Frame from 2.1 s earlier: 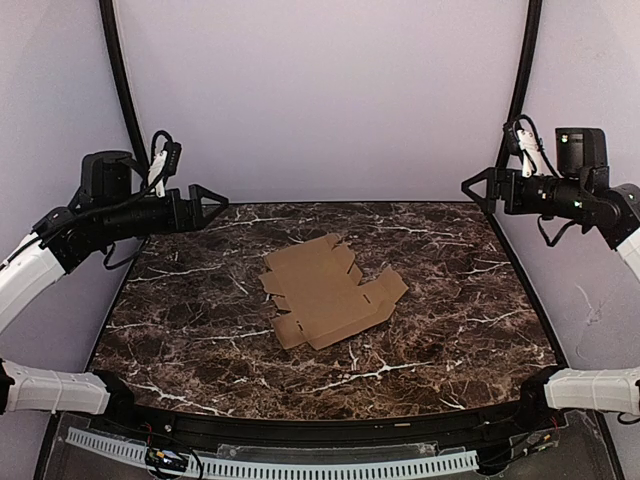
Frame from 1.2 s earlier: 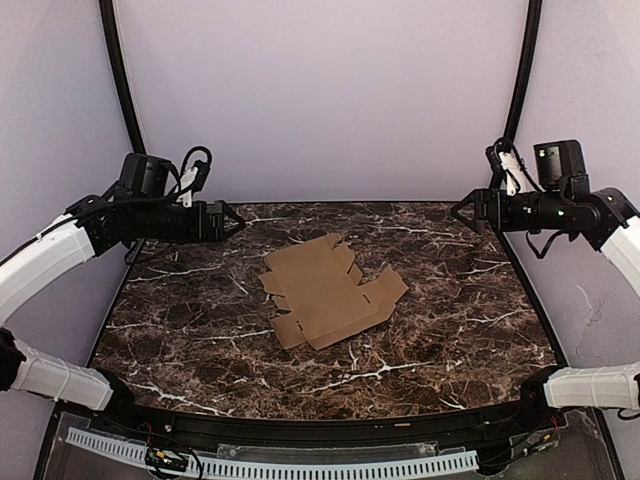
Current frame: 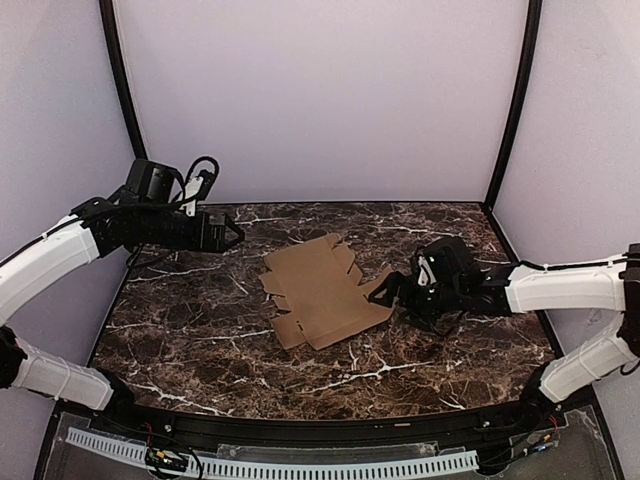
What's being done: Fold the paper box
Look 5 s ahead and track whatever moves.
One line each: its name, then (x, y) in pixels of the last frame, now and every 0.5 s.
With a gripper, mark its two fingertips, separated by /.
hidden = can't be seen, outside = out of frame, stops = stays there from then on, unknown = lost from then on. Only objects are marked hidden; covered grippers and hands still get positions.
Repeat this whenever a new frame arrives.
brown cardboard box blank: (325, 292) (325, 292) (324, 291) (323, 291) (320, 286) (320, 255) (315, 214) (310, 241) (299, 271) (287, 282) (282, 289)
robot's left gripper: (212, 236)/(244, 236) (202, 239)/(234, 242) (199, 244)/(231, 247) (198, 240)/(230, 243) (198, 239)/(230, 241) (193, 215)/(225, 217) (198, 172)/(222, 174) (216, 142)/(229, 157) (249, 156)/(258, 180) (267, 187)/(279, 217) (270, 202)/(270, 202)
robot's right gripper: (370, 298)/(399, 318) (353, 311)/(377, 333) (353, 317)/(366, 330) (359, 322)/(365, 329) (365, 311)/(365, 311) (361, 264)/(361, 264) (377, 208)/(377, 208) (377, 221)/(378, 221) (357, 236)/(357, 236) (348, 249)/(348, 249) (345, 254)/(345, 254)

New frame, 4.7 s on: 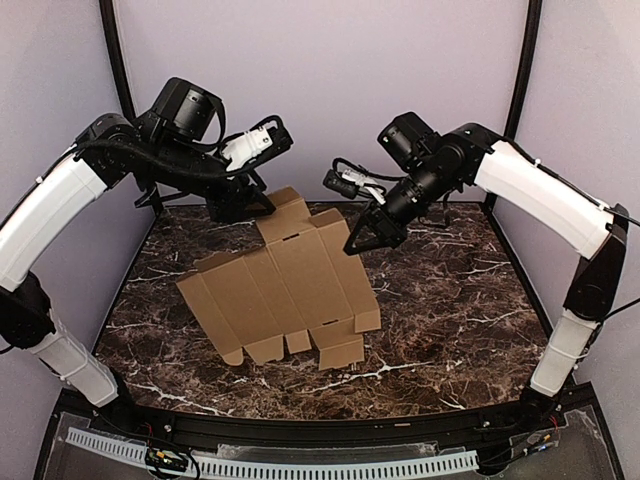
brown cardboard box blank: (285, 286) (281, 288) (285, 276) (299, 264) (305, 260) (309, 257) (309, 257) (310, 260) (313, 259) (323, 280) (336, 312)
robot's left gripper: (265, 190)/(274, 211) (269, 202)/(269, 202) (253, 199)/(253, 199) (244, 184)/(244, 184) (232, 175)/(232, 175) (237, 180)/(237, 180) (237, 180)/(237, 180) (240, 184)/(240, 184) (234, 179)/(241, 197) (192, 159)/(216, 191) (221, 178)/(249, 206)
robot's right gripper: (346, 252)/(346, 252) (346, 257)/(346, 257) (364, 271)/(368, 253) (387, 243)/(392, 200) (377, 218)/(378, 186) (362, 212)/(362, 192) (360, 226)/(359, 211) (360, 223)/(360, 214) (357, 215)/(357, 215) (346, 232)/(346, 232) (350, 258)/(350, 258)

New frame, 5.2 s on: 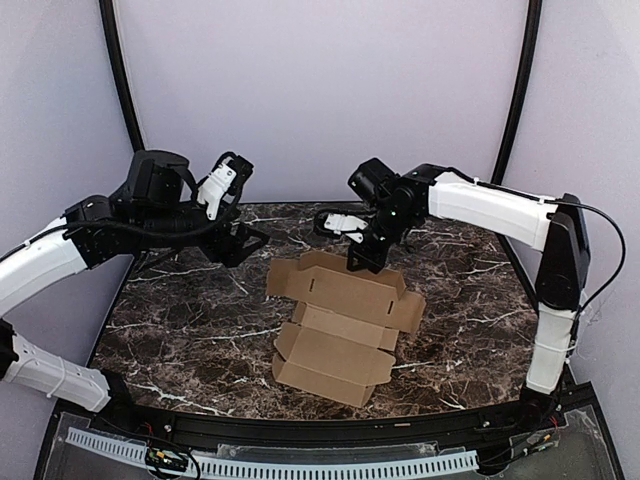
brown cardboard box blank: (340, 324) (329, 333) (320, 338) (318, 343) (313, 340) (305, 335) (304, 339) (303, 344) (307, 347) (310, 346) (312, 348)
robot's left gripper: (239, 213)/(266, 236) (275, 238)/(281, 240) (286, 248)/(286, 248) (287, 259)/(287, 259) (288, 269)/(288, 269) (301, 281)/(301, 281) (304, 282)/(304, 282) (307, 272)/(307, 272) (281, 275)/(281, 275) (266, 303)/(266, 303) (275, 322)/(275, 322)
robot's right gripper: (350, 268)/(350, 268) (339, 277)/(339, 277) (333, 282)/(333, 282) (333, 288)/(333, 288) (333, 287)/(333, 287) (329, 281)/(330, 281) (326, 289)/(326, 289) (331, 294)/(331, 294) (334, 298)/(334, 298) stops

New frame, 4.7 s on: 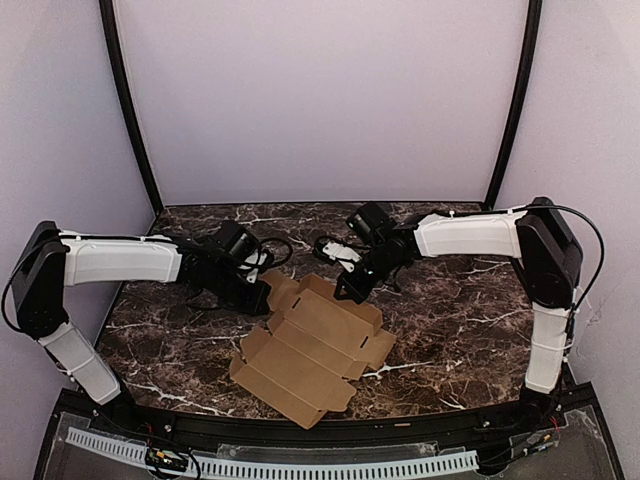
brown cardboard box blank: (310, 346) (313, 349) (316, 351) (320, 350) (328, 346) (334, 341) (340, 335) (341, 331) (343, 332) (344, 335) (343, 340)
robot's left gripper: (268, 311)/(268, 311) (279, 327)/(279, 327) (286, 338)/(286, 338) (293, 340)/(293, 340) (272, 279)/(272, 279) (236, 292)/(236, 292) (238, 305)/(239, 305) (252, 308)/(260, 309) (265, 307)/(273, 308) (279, 313)/(285, 314) (288, 308)/(294, 309)
robot's right gripper: (336, 297)/(336, 297) (336, 297)/(336, 297) (337, 299)/(337, 299) (341, 303)/(342, 303) (348, 288)/(348, 288) (341, 277)/(341, 277) (335, 286)/(335, 286) (332, 283)/(332, 283) (333, 286)/(333, 286) (331, 287)/(331, 287) (335, 291)/(335, 291)

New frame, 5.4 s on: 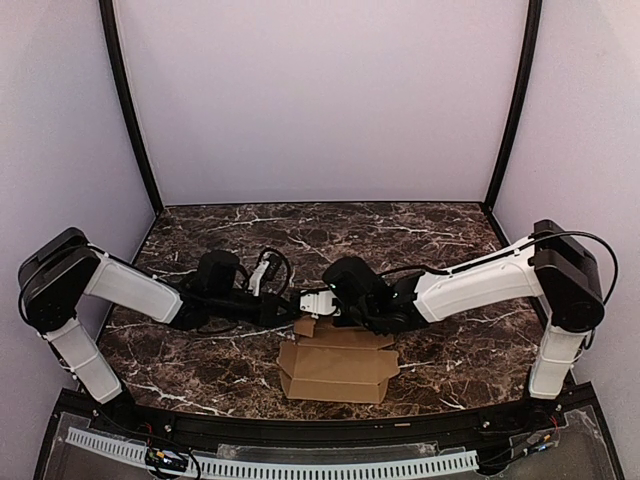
brown cardboard box blank: (341, 346) (343, 349) (343, 348) (342, 348) (342, 350) (343, 353) (344, 355) (344, 357) (344, 359) stops
robot's left gripper: (293, 312)/(300, 313) (293, 315)/(301, 318) (290, 325)/(298, 328) (282, 329)/(290, 332) (287, 337)/(295, 341) (289, 338)/(297, 343) (287, 335)/(297, 341) (290, 333)/(303, 341) (300, 332)/(309, 338) (305, 332)/(307, 333) (305, 331)/(305, 332)
robot's right gripper: (333, 292)/(333, 292) (335, 294)/(335, 294) (333, 296)/(333, 296) (330, 299)/(330, 299) (329, 303)/(329, 303) (332, 310)/(332, 309) (330, 314)/(330, 314) (331, 316)/(331, 316) (337, 318)/(337, 318) (340, 319)/(340, 319) (337, 327)/(339, 315)

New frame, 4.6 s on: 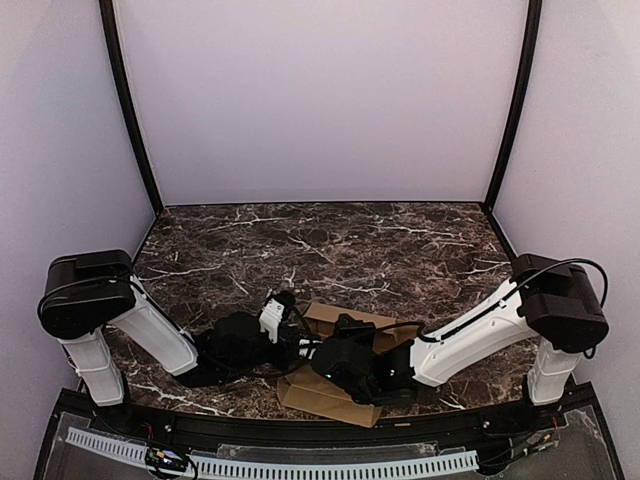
brown cardboard box blank: (344, 362) (343, 363) (340, 363) (340, 364) (348, 366) (353, 367) (355, 366) (364, 364) (369, 362) (363, 362) (364, 359)
robot's left gripper: (305, 332)/(305, 332) (304, 331)/(304, 331) (299, 323)/(300, 323) (303, 324)/(303, 324) (319, 327)/(319, 327) (325, 325)/(326, 326) (328, 325)/(328, 325) (329, 325)/(334, 330) (331, 320)/(339, 326) (333, 316)/(335, 317) (335, 311)/(335, 311)
robot's right gripper: (341, 319)/(341, 319) (335, 332)/(338, 314) (335, 352)/(343, 322) (342, 344)/(360, 305) (350, 292)/(354, 287) (336, 293)/(336, 293) (333, 305)/(333, 305) (332, 310)/(332, 310) (332, 313)/(332, 313) (332, 313)/(332, 313) (337, 309)/(342, 304)

